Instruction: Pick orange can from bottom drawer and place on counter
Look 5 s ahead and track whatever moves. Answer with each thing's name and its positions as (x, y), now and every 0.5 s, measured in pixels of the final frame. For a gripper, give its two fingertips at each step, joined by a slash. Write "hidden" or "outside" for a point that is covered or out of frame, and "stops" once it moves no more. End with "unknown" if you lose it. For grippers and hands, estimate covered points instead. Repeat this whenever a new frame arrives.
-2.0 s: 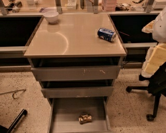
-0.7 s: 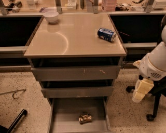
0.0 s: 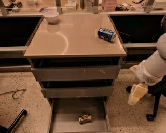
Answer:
robot gripper: (129, 69)/(130, 104) (124, 75)/(124, 109) (118, 82)/(118, 114) (113, 87)/(114, 118) (101, 97)/(104, 127) (95, 100)/(99, 129) (91, 101)/(95, 130) (87, 102)/(91, 129) (84, 104)/(89, 129) (82, 106)/(88, 129) (82, 107)/(87, 129)

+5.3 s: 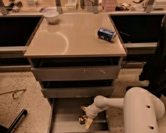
orange can: (85, 119) (85, 119) (85, 119) (85, 119) (85, 119) (85, 119) (85, 119) (85, 119) (85, 119) (85, 119) (81, 116)
robot gripper: (81, 107)/(87, 129) (83, 107)/(88, 128) (85, 107)/(89, 127) (84, 107)/(88, 126) (83, 107)/(86, 127) (83, 108)/(86, 127) (83, 110)/(85, 127) (83, 112)/(84, 127) (82, 115)/(83, 125) (81, 116)/(82, 123) (79, 112)/(80, 121)

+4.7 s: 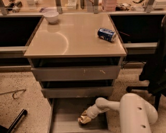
orange can: (84, 118) (80, 117) (79, 115) (78, 110) (75, 101) (73, 96) (71, 92) (66, 83) (62, 75) (58, 64) (56, 47)
robot gripper: (81, 115)/(82, 123) (78, 112)/(79, 121) (76, 110)/(78, 120) (75, 105)/(77, 115) (73, 96)/(74, 107) (71, 91)/(72, 103) (68, 86)/(70, 98) (64, 77)/(66, 90) (59, 68)/(61, 82) (55, 56)/(58, 71) (54, 39)/(56, 55)

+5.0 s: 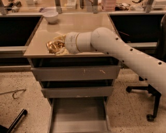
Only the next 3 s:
orange can: (56, 47) (55, 44) (54, 43) (53, 43) stops
robot gripper: (54, 39)/(56, 55) (53, 37)/(55, 51) (51, 36)/(53, 50) (50, 36)/(51, 50) (50, 36)/(51, 49) (50, 35)/(51, 50) (48, 30)/(51, 51)

